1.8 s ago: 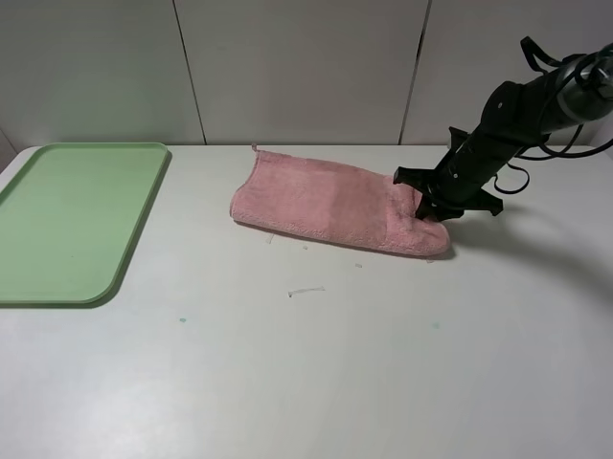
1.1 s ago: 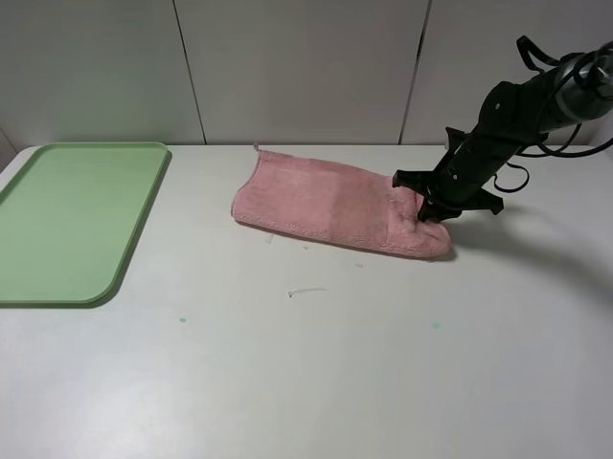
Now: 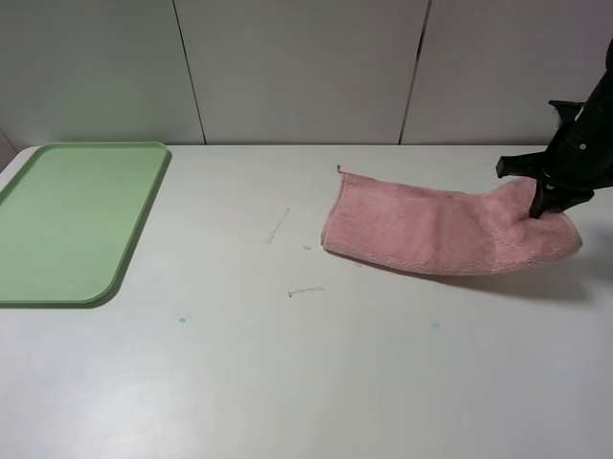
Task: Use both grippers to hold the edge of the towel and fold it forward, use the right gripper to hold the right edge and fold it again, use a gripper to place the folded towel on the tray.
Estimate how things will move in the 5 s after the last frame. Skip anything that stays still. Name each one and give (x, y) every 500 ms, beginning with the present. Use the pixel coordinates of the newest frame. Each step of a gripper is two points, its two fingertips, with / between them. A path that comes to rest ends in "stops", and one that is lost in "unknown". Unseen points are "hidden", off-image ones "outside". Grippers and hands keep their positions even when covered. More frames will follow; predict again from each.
pink towel: (446, 229) (455, 232) (464, 234) (473, 236) (450, 230) (438, 228) (432, 230) (428, 231) stops
right gripper: (533, 215)/(538, 216) (527, 209)/(533, 210) (521, 203)/(527, 204) (516, 197)/(521, 197) (468, 184)/(474, 184) (436, 181)/(442, 181) (419, 198)/(425, 198) (404, 202)/(422, 205) (369, 191)/(420, 206) (376, 172)/(441, 185) (397, 152)/(468, 158)

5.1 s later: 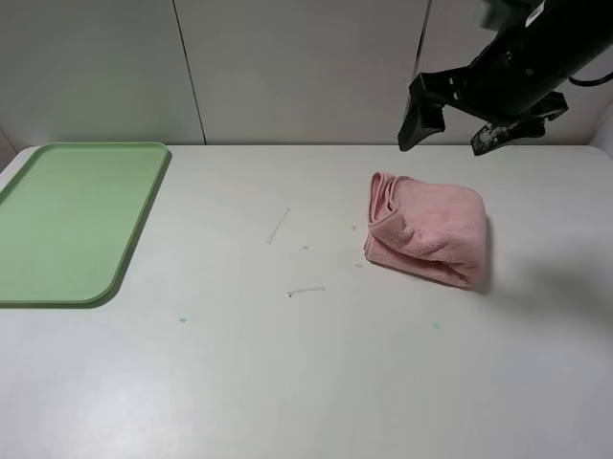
right gripper: (402, 147)/(475, 152) (466, 176)/(524, 181) (530, 205)/(574, 211) (580, 229)/(611, 234) outside outside outside outside outside outside outside

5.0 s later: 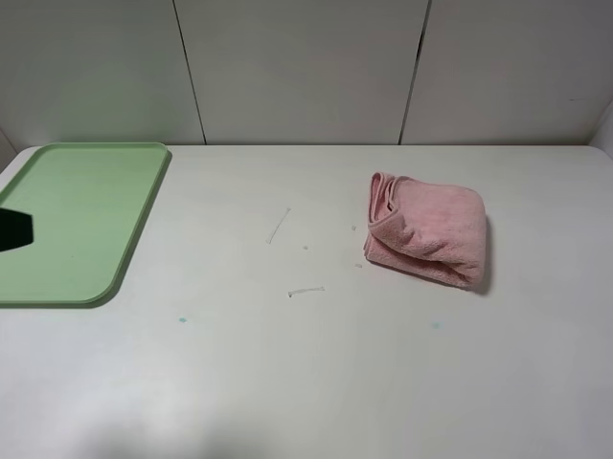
pink towel: (427, 230) (427, 230) (427, 230) (427, 230) (427, 230) (427, 230) (427, 230) (426, 230) (423, 228) (403, 220) (374, 208)
left gripper: (32, 229)/(0, 252) (147, 160)/(79, 179) (251, 162)/(183, 172) (353, 168)/(286, 169) (395, 196)/(329, 194) (408, 224)/(346, 219) (417, 241)/(357, 233) (416, 246)/(366, 239) (398, 248)/(380, 243) (373, 238)/(366, 233) (344, 222)/(338, 217)

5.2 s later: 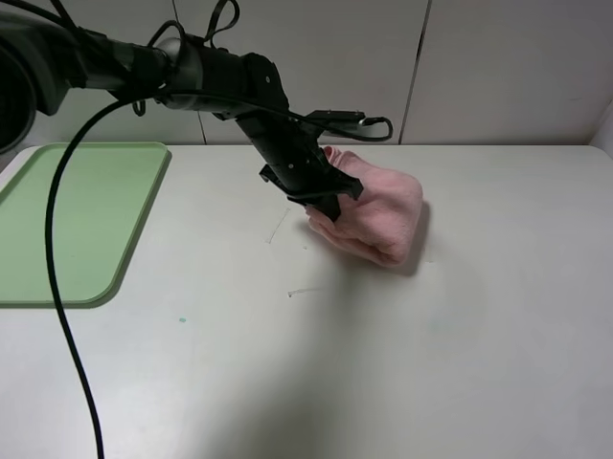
pink towel: (365, 205) (305, 192) (234, 185) (155, 190) (101, 193) (72, 205) (65, 213) (62, 221) stops
left gripper: (335, 217)/(329, 212) (281, 198)/(274, 194) (213, 187)/(207, 183) (133, 193)/(126, 189) (72, 200)/(65, 196) (38, 217)/(32, 213) (32, 227)/(25, 224) (49, 233)/(10, 228) (49, 231)/(0, 224) (34, 222)/(0, 217) (18, 213)/(0, 209)

